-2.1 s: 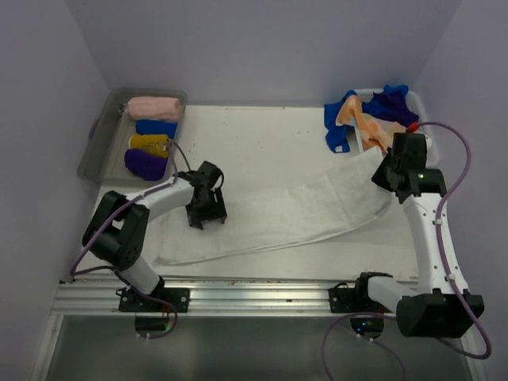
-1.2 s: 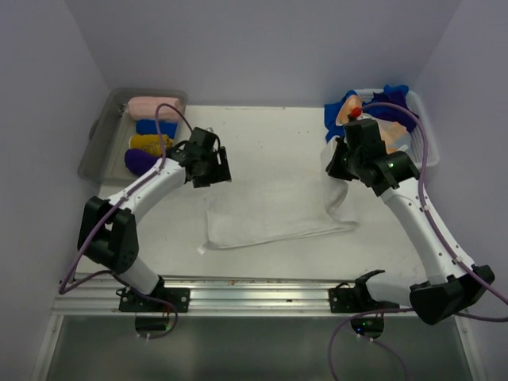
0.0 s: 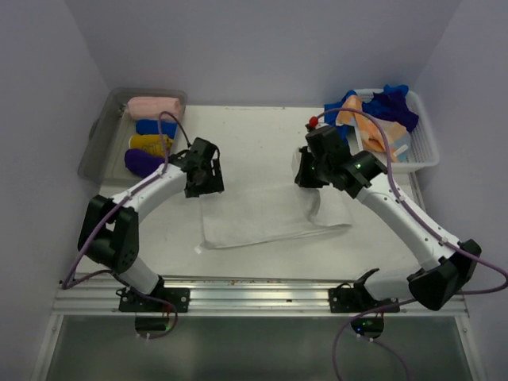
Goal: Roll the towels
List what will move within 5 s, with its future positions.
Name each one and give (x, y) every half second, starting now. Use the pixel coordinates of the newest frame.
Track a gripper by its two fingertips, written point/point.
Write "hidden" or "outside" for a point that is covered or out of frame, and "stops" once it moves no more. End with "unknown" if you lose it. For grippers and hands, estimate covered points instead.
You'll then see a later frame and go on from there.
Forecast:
white towel: (274, 210) (266, 213) stops
robot's left gripper: (199, 195)/(220, 191) (185, 220)/(189, 219) (200, 219)/(200, 219) (205, 217)/(205, 217) (205, 217)/(205, 217) (196, 216)/(196, 216) (218, 189)/(218, 189) (212, 200)/(212, 200) (220, 198)/(220, 198) (213, 213)/(214, 213) (218, 210)/(219, 210)
robot's right gripper: (297, 180)/(298, 180) (262, 189)/(262, 189) (245, 195)/(245, 195) (229, 199)/(229, 199) (218, 208)/(219, 208) (218, 204)/(230, 202) (285, 194)/(295, 195) (305, 184)/(309, 185) (313, 189)/(317, 190) (312, 214)/(315, 215) (310, 228)/(313, 229)

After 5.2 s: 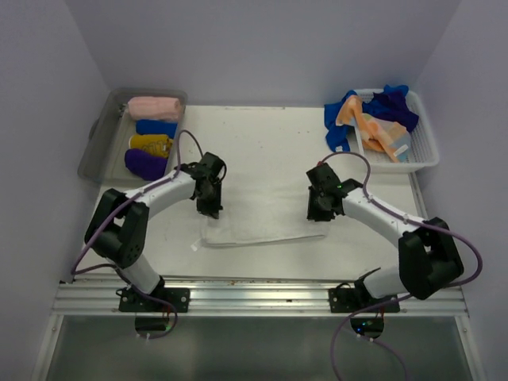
white towel: (264, 214) (264, 214) (268, 214) (267, 212) (267, 210) (267, 208) (264, 204) stops
robot's left gripper: (217, 216)/(218, 216) (220, 218)/(221, 218) (225, 207)/(226, 207) (241, 168)/(242, 168) (240, 196)/(241, 196) (248, 185)/(249, 185) (237, 202)/(238, 202) (236, 231)/(236, 231) (249, 227)/(249, 227) (244, 219)/(245, 219) (222, 211)/(223, 210)
robot's right gripper: (309, 218)/(315, 218) (300, 185)/(305, 185) (313, 204)/(317, 205) (303, 231)/(312, 233) (283, 209)/(289, 209) (283, 214)/(288, 214) (279, 219)/(283, 219) (282, 240)/(287, 240) (262, 232)/(267, 232) (268, 232)/(278, 229) (263, 257)/(274, 246)

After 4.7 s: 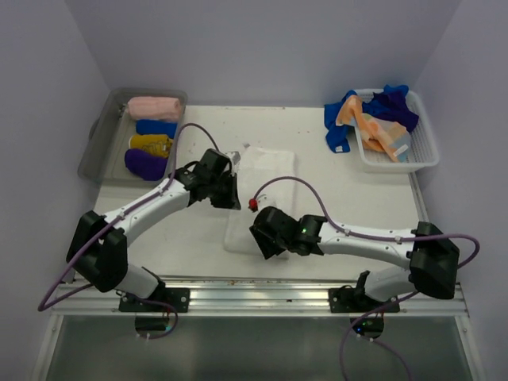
white towel: (262, 202) (262, 202) (261, 202) (262, 199) (263, 194) (264, 191) stops
robot's left gripper: (238, 207)/(239, 207) (222, 211)/(223, 211) (224, 215)/(225, 215) (242, 214)/(243, 214) (242, 215)/(243, 215) (240, 212)/(241, 212) (227, 189)/(229, 188) (242, 205)/(243, 205) stops
robot's right gripper: (262, 248)/(275, 240) (262, 254)/(272, 243) (267, 244)/(268, 244) (266, 234)/(267, 234) (267, 217)/(267, 217) (262, 205)/(263, 205) (266, 204)/(266, 204) (264, 202)/(264, 202) (268, 201)/(270, 201) (268, 200)/(268, 200) (276, 204)/(276, 204)

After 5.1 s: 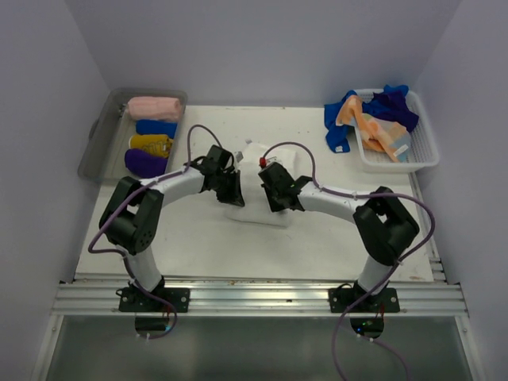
white towel: (263, 187) (263, 187) (262, 187) (262, 190) (263, 193) (262, 202) stops
robot's left gripper: (243, 204)/(244, 204) (239, 195)/(240, 195) (236, 193)/(237, 193) (236, 196)/(236, 196) (236, 196)/(236, 196) (232, 194)/(233, 193) (217, 181)/(233, 180) (192, 172)/(208, 168) (195, 200)/(215, 194) (209, 214)/(231, 205) (221, 215)/(238, 206)
robot's right gripper: (276, 204)/(276, 204) (280, 203)/(281, 202) (283, 198)/(283, 198) (285, 202)/(285, 202) (285, 205)/(285, 205) (280, 228)/(281, 227) (239, 236)/(251, 222) (235, 237)/(245, 222) (242, 223)/(242, 222) stops

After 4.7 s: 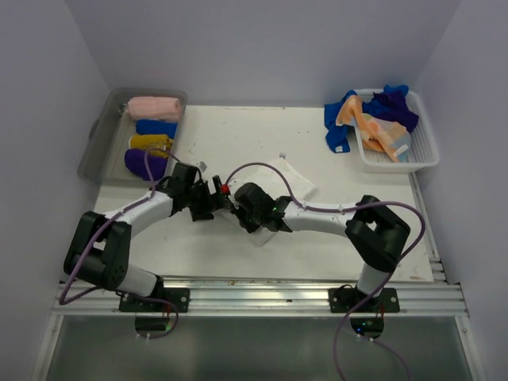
robot's left gripper: (214, 216)/(234, 207) (228, 214)/(235, 210) (231, 210)/(233, 209) (230, 211)/(232, 209) (227, 210)/(230, 209) (227, 211)/(229, 209) (221, 205)/(235, 197) (218, 193)/(221, 192) (229, 208)/(229, 208) (239, 199)/(239, 199) (246, 197)/(246, 197)
robot's right gripper: (242, 224)/(243, 223) (243, 224)/(243, 223) (241, 232)/(252, 218) (243, 239)/(253, 222) (245, 236)/(256, 221) (250, 231)/(250, 230) (253, 226)/(254, 225) (254, 225)/(255, 225) (258, 224)/(259, 224) (258, 223)/(259, 223) (261, 219)/(266, 220)

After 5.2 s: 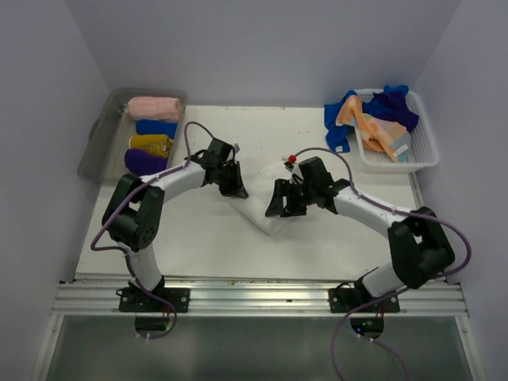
robot's left gripper: (246, 196)/(246, 196) (246, 196)/(246, 196) (245, 196)/(245, 196) (243, 192)/(243, 192) (239, 189)/(239, 189) (235, 185)/(235, 185) (236, 179)/(236, 179) (238, 182)/(238, 182) (226, 176)/(233, 174) (220, 200)/(239, 192) (228, 201)/(245, 191)
robot's right gripper: (266, 214)/(280, 215) (261, 207)/(261, 207) stops

